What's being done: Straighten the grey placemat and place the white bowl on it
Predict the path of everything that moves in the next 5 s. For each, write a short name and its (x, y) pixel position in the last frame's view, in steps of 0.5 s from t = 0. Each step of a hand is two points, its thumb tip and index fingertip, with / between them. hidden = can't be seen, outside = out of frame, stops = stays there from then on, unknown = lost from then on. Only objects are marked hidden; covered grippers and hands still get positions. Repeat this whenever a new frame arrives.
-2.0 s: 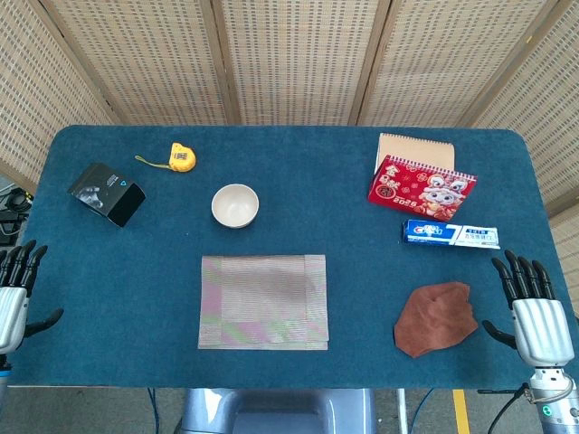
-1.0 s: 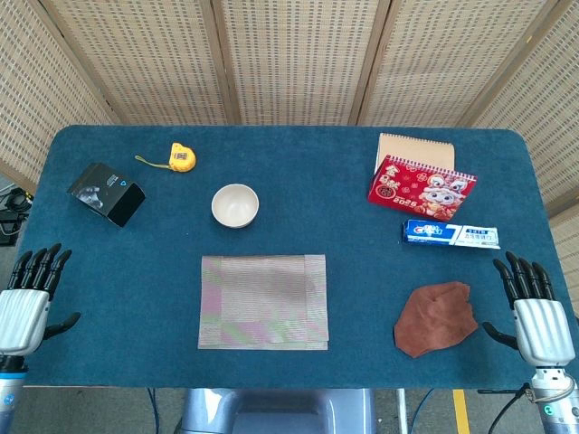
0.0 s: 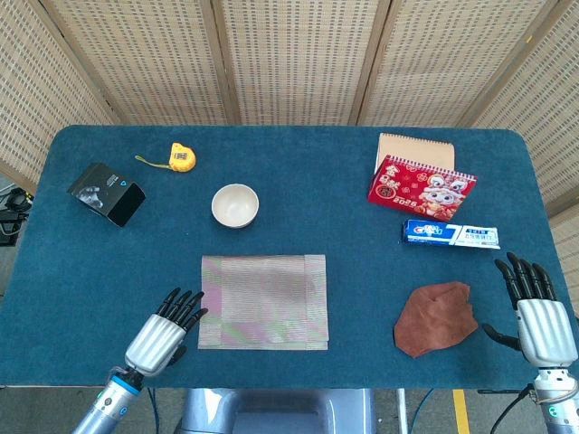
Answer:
grey placemat: (263, 302) (263, 302) (264, 302) (266, 300) (265, 302) (263, 303) (254, 303) (246, 293) (236, 269) (229, 257) (227, 257)
left robot hand: (185, 347)/(207, 310) (193, 344)/(214, 307) (201, 343)/(221, 308) (209, 338)/(228, 306) (215, 332)/(227, 308) (209, 328)/(220, 302) (185, 297)/(193, 271) (173, 251)/(176, 227) (168, 229)/(165, 202) (168, 220)/(155, 169) (136, 263)/(120, 201)

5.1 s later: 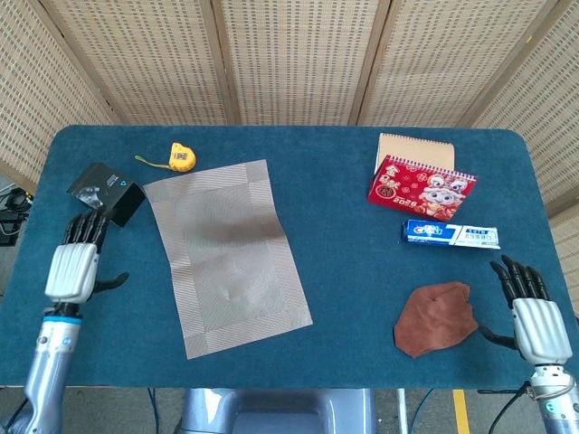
left robot hand: (128, 274)/(111, 212) (81, 324)/(60, 262) (62, 325)/(34, 264) (59, 325)/(29, 264) (62, 324)/(34, 263) stops
right robot hand: (479, 327)/(491, 263) (467, 335)/(471, 270) (404, 345)/(388, 288) (354, 346)/(334, 301) (331, 334)/(317, 291) (309, 329)/(299, 293) (300, 325)/(290, 288) (290, 320)/(281, 288) (289, 320)/(286, 298) (289, 316)/(289, 301) (295, 314)/(295, 301)

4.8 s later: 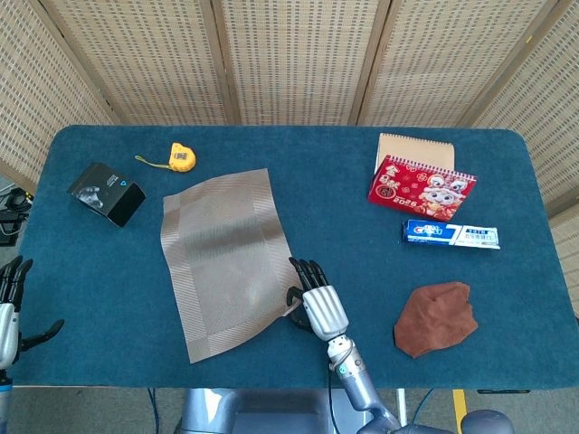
grey placemat: (229, 262) (235, 269) (261, 270) (305, 278) (323, 272) (337, 271) (339, 271) stops
left robot hand: (63, 321)/(32, 260) (64, 321)/(34, 261) (68, 322)/(39, 262) (71, 324)/(44, 263) (72, 324)/(46, 264) (75, 324)/(50, 265) (80, 320)/(59, 260) (126, 297)/(129, 238) (185, 288)/(202, 242) (226, 285)/(248, 249) (244, 282)/(262, 252)
right robot hand: (290, 315)/(289, 302) (302, 314)/(302, 300) (344, 297)/(342, 281) (390, 277)/(388, 259) (415, 262)/(410, 242) (433, 261)/(431, 212) (459, 278)/(471, 218) (478, 297)/(500, 234) (486, 298)/(513, 235) (491, 295)/(522, 232) (494, 293)/(528, 229)

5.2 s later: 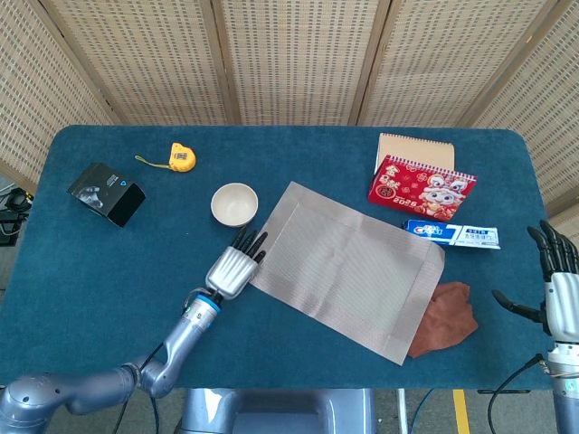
grey placemat: (343, 270) (340, 271) (333, 274) (308, 290) (288, 307) (284, 313) (283, 318) (279, 322) stops
white bowl: (234, 205) (234, 205) (234, 205) (226, 208) (213, 214) stops
left robot hand: (248, 280)/(264, 253) (252, 278)/(260, 260) (242, 278)/(250, 263) (217, 310)/(225, 295) (196, 338)/(204, 323) (195, 354)/(204, 338) (199, 368)/(208, 353) (181, 375)/(215, 332) (183, 369)/(211, 321) (174, 319)/(196, 274) (188, 250)/(194, 222)
right robot hand: (494, 292)/(529, 228) (491, 293)/(526, 230) (489, 296)/(522, 231) (483, 299)/(514, 235) (478, 302)/(507, 238) (477, 303)/(504, 239) (477, 303)/(504, 239) (475, 304)/(502, 241) (473, 305)/(498, 242) stops

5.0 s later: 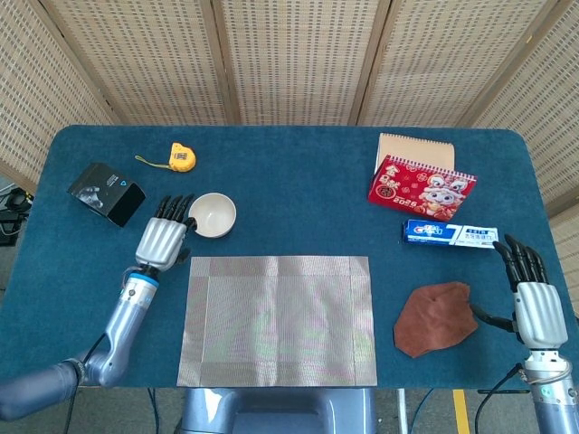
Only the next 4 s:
white bowl: (212, 215) (212, 215) (213, 216) (219, 220) (229, 231) (245, 261) (275, 285) (297, 310) (273, 312)
left robot hand: (188, 250)/(194, 222) (198, 244)/(205, 218) (204, 239)/(211, 221) (206, 240)/(212, 224) (210, 246)/(218, 228) (229, 268)/(241, 248) (259, 292)/(272, 272) (281, 322)/(295, 305) (247, 316)/(272, 285)

